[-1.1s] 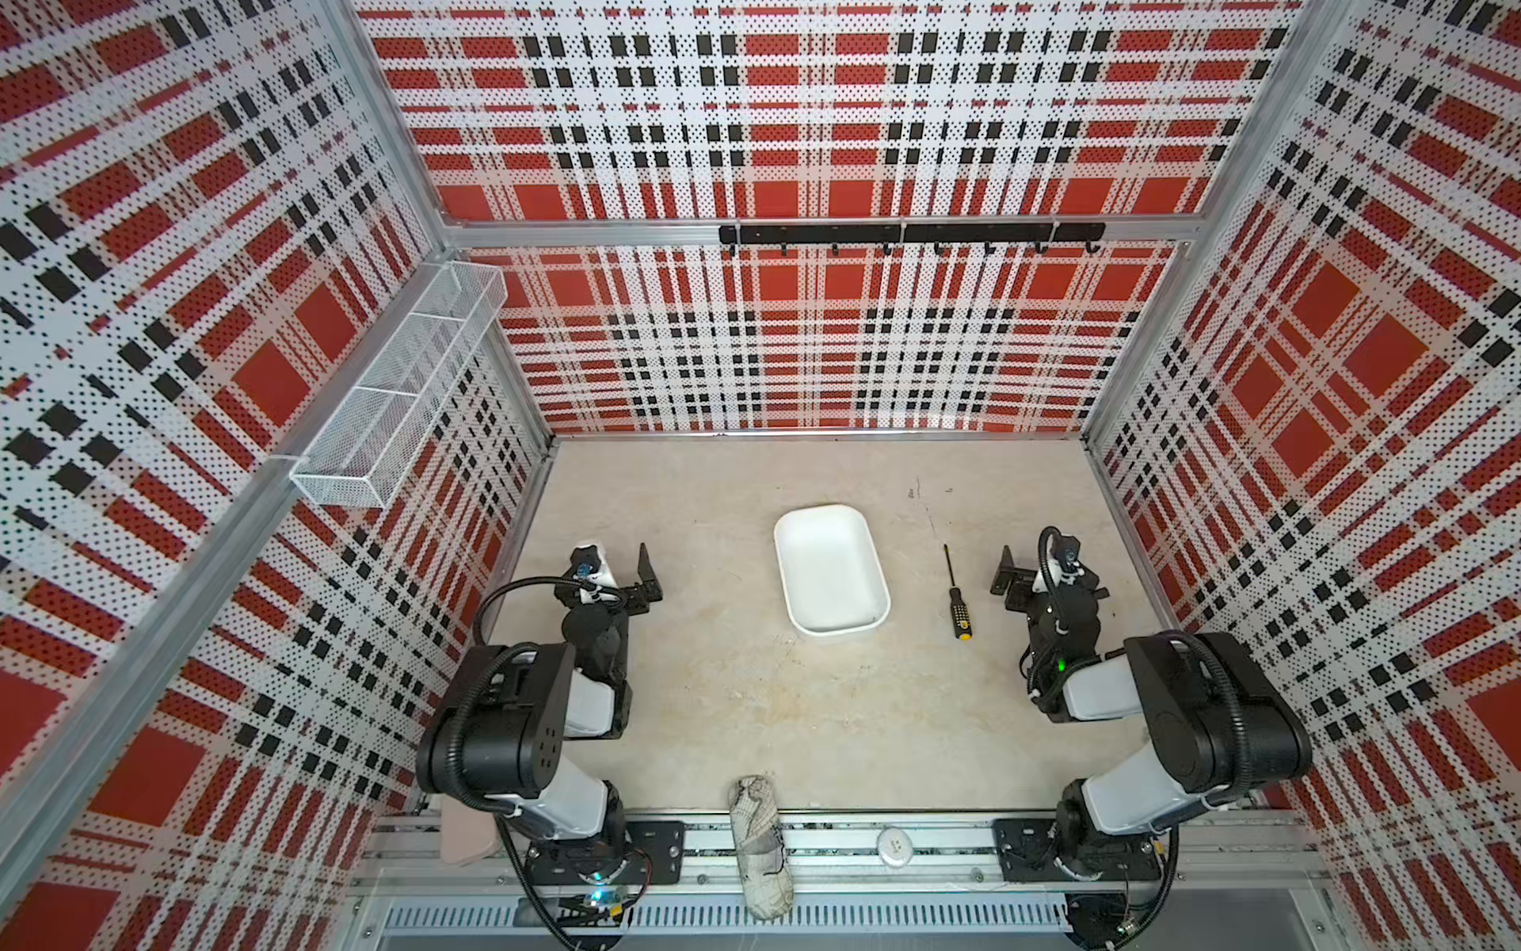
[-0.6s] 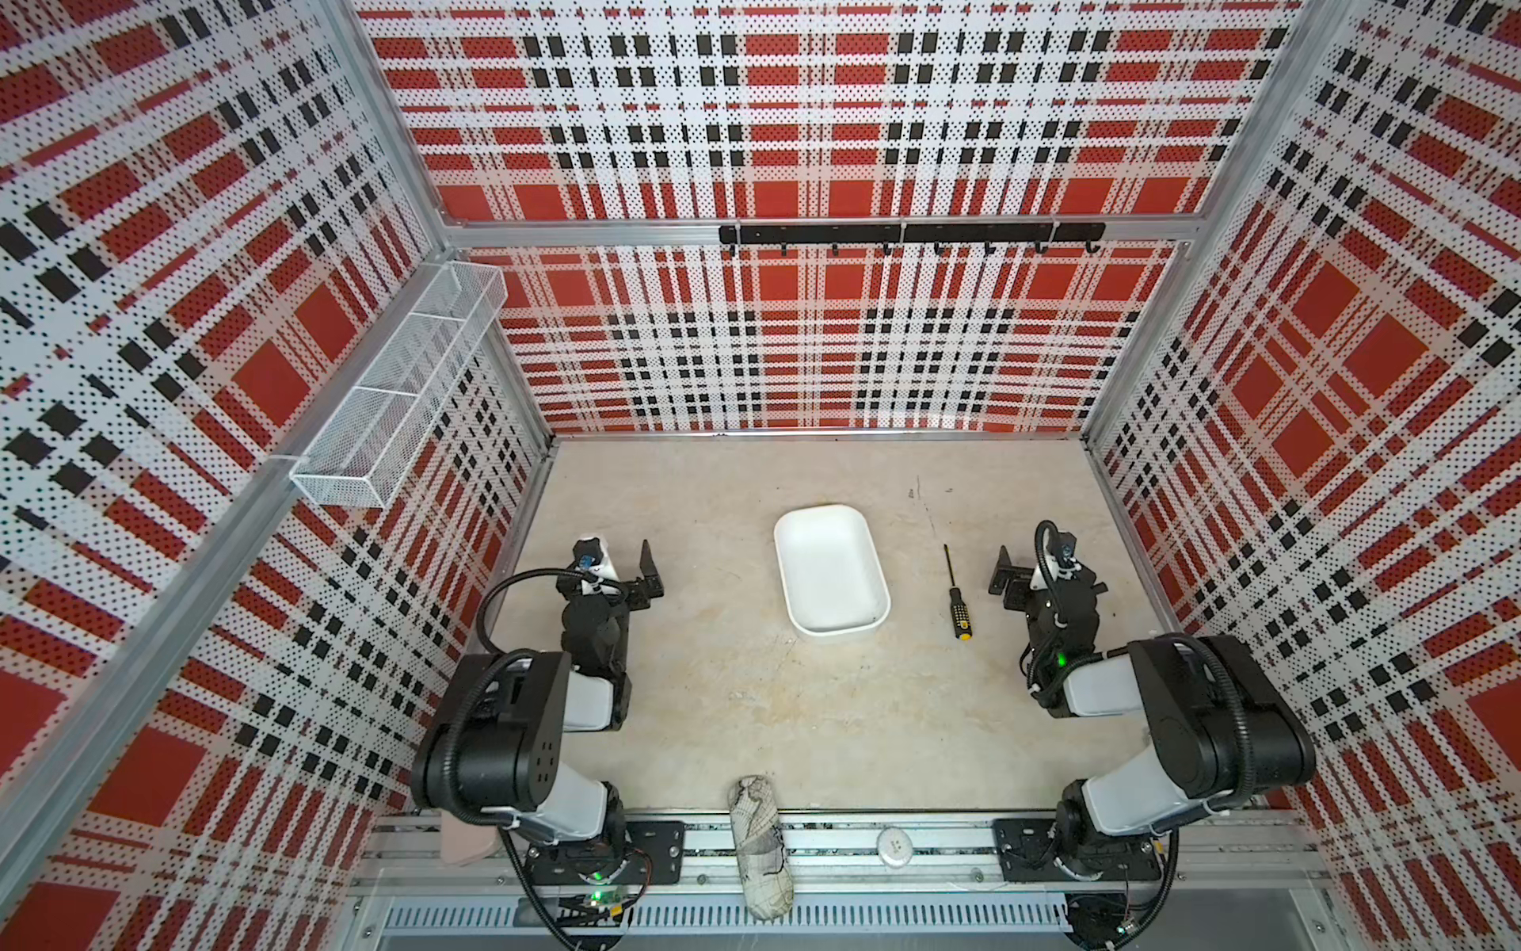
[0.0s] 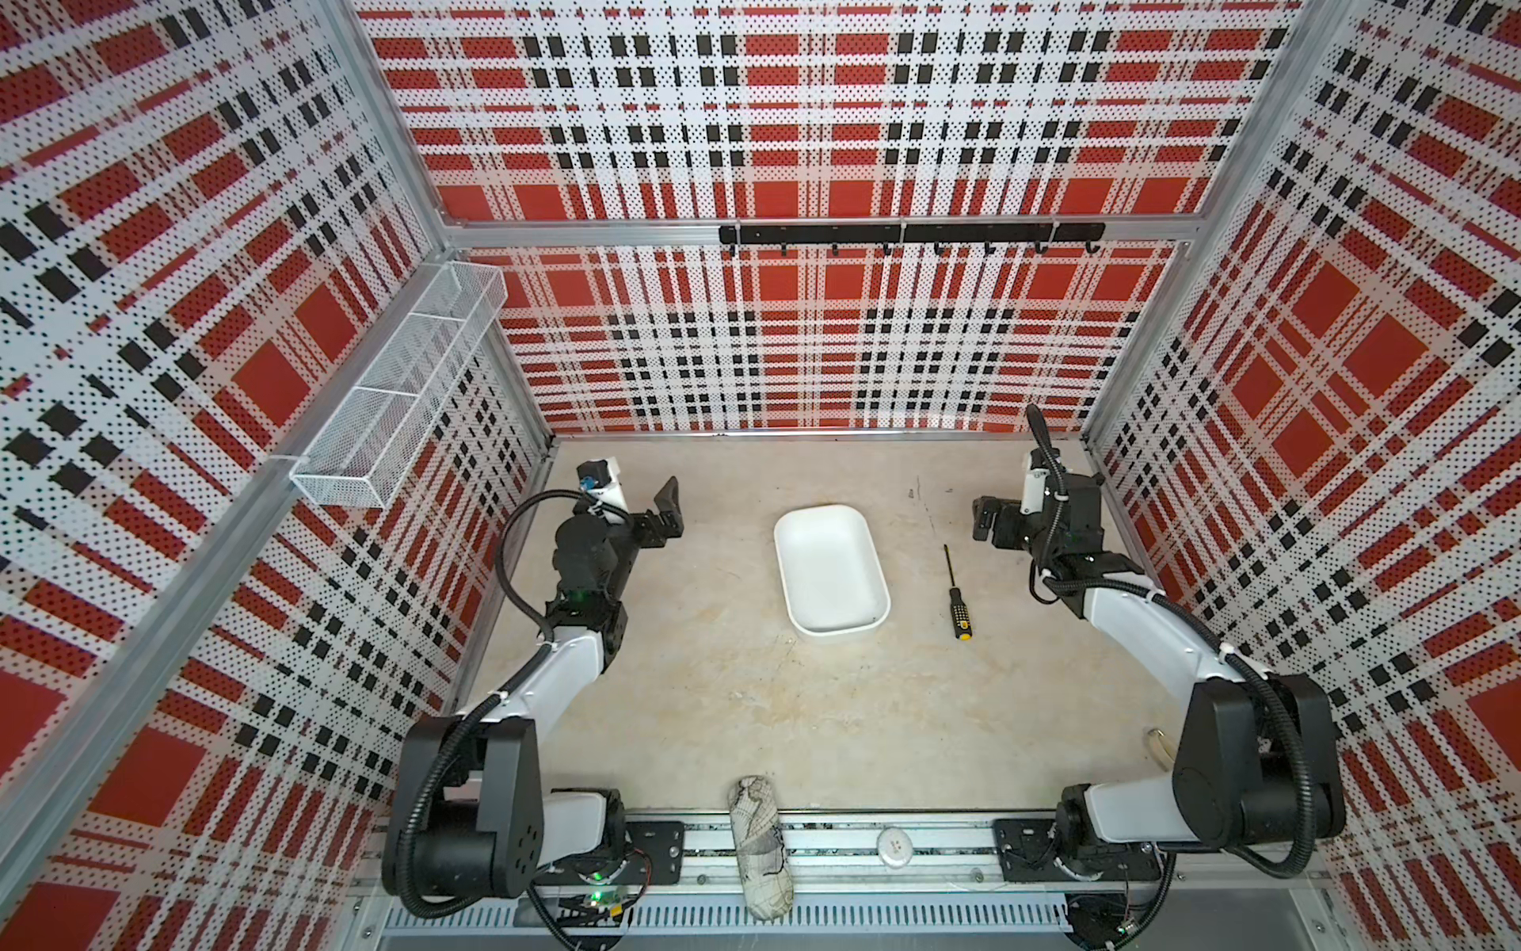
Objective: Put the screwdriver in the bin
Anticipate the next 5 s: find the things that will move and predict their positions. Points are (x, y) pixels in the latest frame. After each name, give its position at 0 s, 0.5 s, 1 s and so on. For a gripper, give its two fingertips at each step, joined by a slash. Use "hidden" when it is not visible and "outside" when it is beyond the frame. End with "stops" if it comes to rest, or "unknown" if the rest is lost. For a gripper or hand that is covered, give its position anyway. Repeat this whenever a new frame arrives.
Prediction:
black and yellow screwdriver: (955, 597) (955, 597) (955, 597) (951, 587) (913, 546) (816, 542) (823, 571) (825, 583) stops
left gripper: (625, 478)/(675, 475) (696, 510)/(718, 515) (716, 523)/(733, 532) (718, 521)/(734, 530) (718, 520)/(735, 529) (718, 516)/(737, 525) (718, 516)/(737, 525) (715, 515)/(734, 525) (690, 510)/(713, 516) (619, 499)/(660, 495) (593, 521)/(639, 519)
right gripper: (974, 506)/(993, 497) (937, 574)/(958, 564) (937, 607)/(970, 605) (944, 609)/(965, 609) (908, 572)/(927, 572) (811, 570)/(830, 568) (816, 599)/(835, 597) (817, 607)/(838, 604) (832, 591)/(864, 584) (930, 551)/(960, 541) (1018, 565)/(1063, 565)

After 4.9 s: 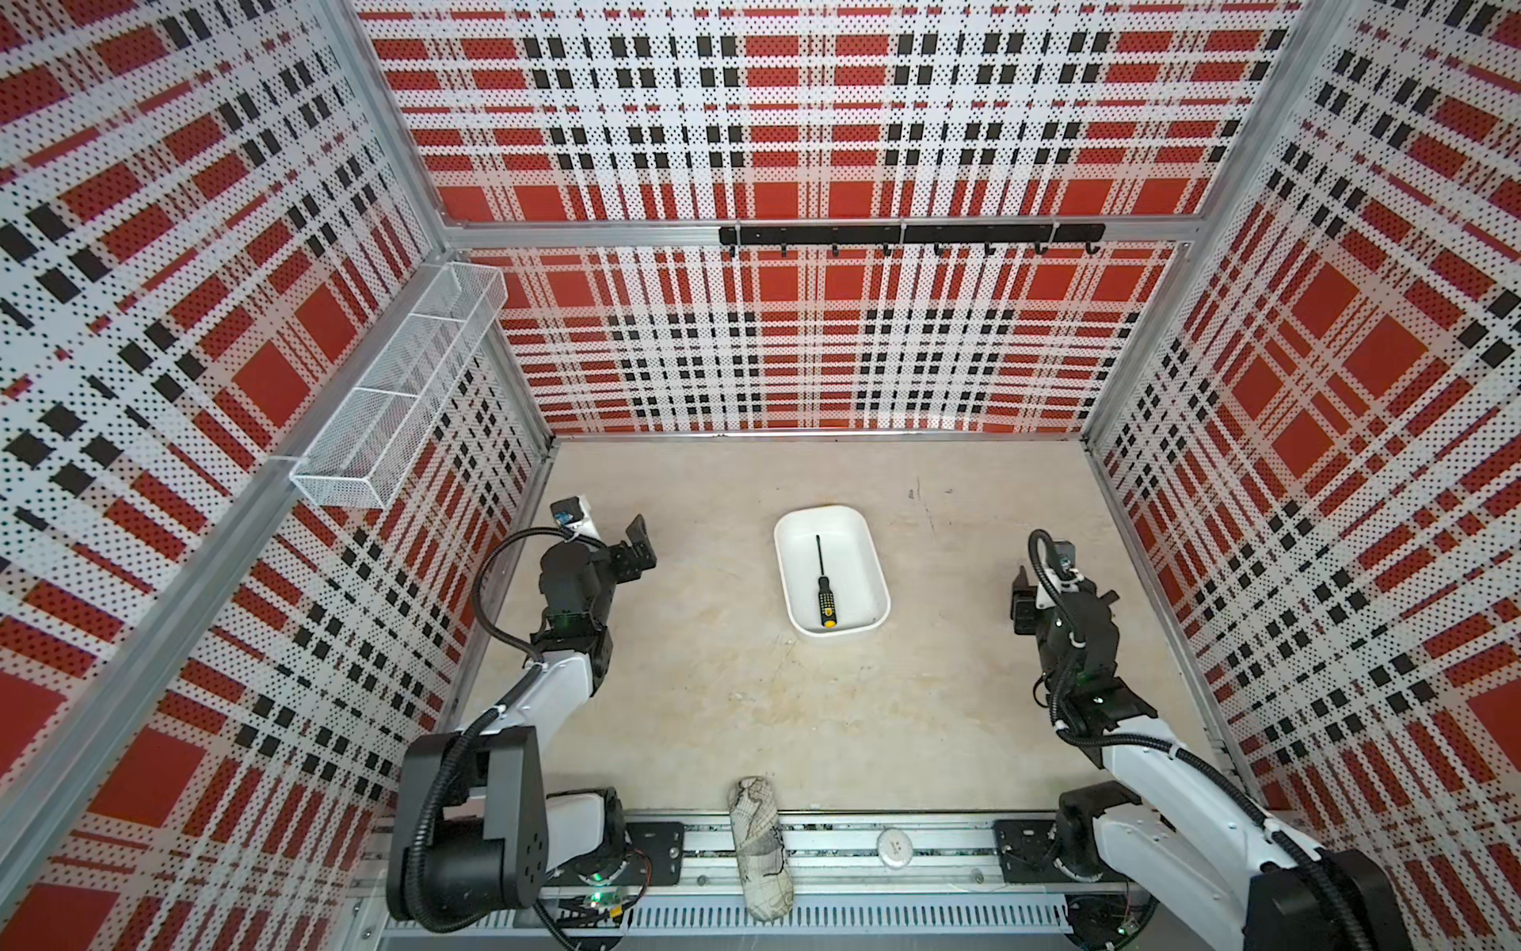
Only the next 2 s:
right gripper: (1020, 566)/(1062, 566) (1012, 563)/(1065, 563) (1010, 559)/(1062, 559) (1007, 538)/(1059, 538) (996, 544)/(1046, 542)

